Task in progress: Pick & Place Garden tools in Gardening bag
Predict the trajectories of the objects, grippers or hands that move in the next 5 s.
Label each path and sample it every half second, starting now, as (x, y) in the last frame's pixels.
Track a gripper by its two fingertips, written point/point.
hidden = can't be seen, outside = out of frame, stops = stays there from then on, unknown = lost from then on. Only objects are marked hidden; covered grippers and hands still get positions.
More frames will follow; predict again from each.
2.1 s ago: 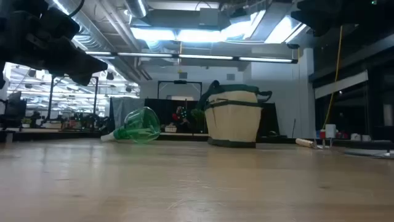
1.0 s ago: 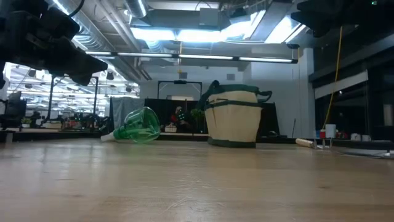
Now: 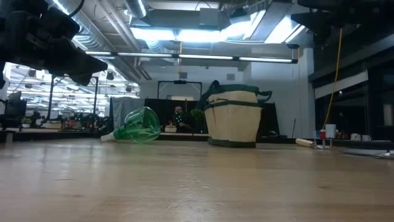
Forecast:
robot's left gripper: (105, 68)/(105, 68) (105, 68)/(105, 68) (105, 68)/(105, 68) (105, 68)/(105, 68) (105, 68)/(105, 68) (111, 64)/(111, 64) (111, 63)/(111, 63) (111, 80)/(110, 78) (101, 104)/(101, 103) (108, 102)/(107, 108) (117, 121)/(112, 130)
robot's right gripper: outside/(292, 11) (291, 18)/(287, 35) (270, 38)/(268, 52) (262, 44)/(260, 57) (262, 43)/(258, 57) (264, 43)/(258, 52) (260, 30)/(254, 41) (261, 32)/(256, 45) (260, 33)/(255, 46) (256, 40)/(255, 51) (256, 40)/(255, 51)

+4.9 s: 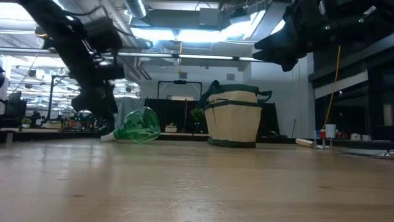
green spray bottle: (135, 126) (135, 126) (139, 124) (147, 119) (169, 83) (180, 34) hidden hidden hidden hidden hidden
robot's left gripper: (116, 116)/(112, 125) (126, 131)/(121, 140) (124, 138)/(121, 144) (134, 132)/(133, 137) (165, 98)/(167, 101) (183, 55)/(186, 54) outside outside outside outside outside
robot's right gripper: (256, 40)/(255, 51) (257, 45)/(256, 55) (258, 46)/(256, 57) (258, 49)/(256, 59) (256, 58)/(255, 67) (251, 50)/(250, 60) (255, 11)/(247, 26) outside/(226, 15) outside outside outside

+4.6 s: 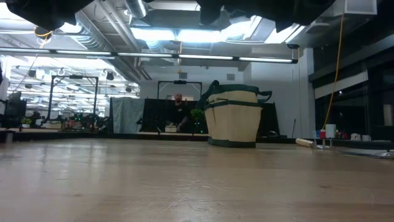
green spray bottle: hidden hidden hidden hidden hidden hidden hidden hidden (237, 7) (230, 28) (228, 56)
robot's left gripper: outside outside outside outside outside (182, 12)/outside stops
robot's right gripper: outside outside outside outside outside outside outside outside (255, 1)/(256, 5) (252, 30)/(255, 33) (247, 55)/(251, 57)

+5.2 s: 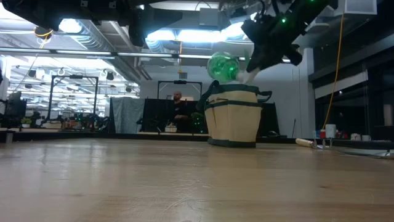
green spray bottle: (228, 68) (227, 76) (230, 86) hidden hidden hidden hidden hidden hidden hidden hidden
robot's right gripper: (251, 67)/(255, 68) (251, 75)/(254, 76) (251, 75)/(256, 77) (250, 74)/(257, 77) (252, 77)/(259, 81) (250, 77)/(257, 81) (252, 53)/(257, 60) (271, 24)/(271, 34) (286, 17)/(283, 28) (290, 13)/(286, 26) (292, 21)/(288, 32)

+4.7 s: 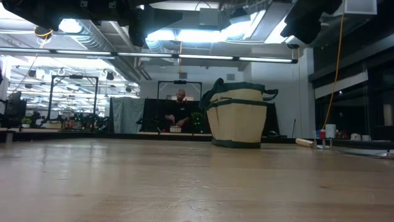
robot's right gripper: (290, 13)/(286, 26) (319, 45)/(314, 54) (333, 70)/(334, 75) (320, 76)/(327, 80) (309, 79)/(318, 81) (317, 100)/(327, 101) (321, 112)/(332, 114) (314, 115)/(333, 117) (307, 119)/(327, 118) (312, 130)/(331, 126) (316, 138)/(334, 132)

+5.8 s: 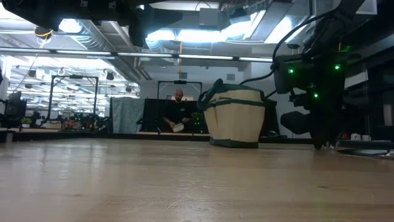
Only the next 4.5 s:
wooden-handled hand rake: (324, 144) (323, 145) (320, 145) (306, 147) (297, 148) stops
robot's right gripper: (325, 143)/(332, 141) (326, 145)/(332, 143) (316, 144)/(322, 143) (291, 137)/(297, 140) (286, 120)/(290, 126) (272, 80)/(269, 89) (279, 70)/(270, 92) (305, 95)/(283, 107) (342, 135)/(319, 137) (332, 123)/(313, 120)

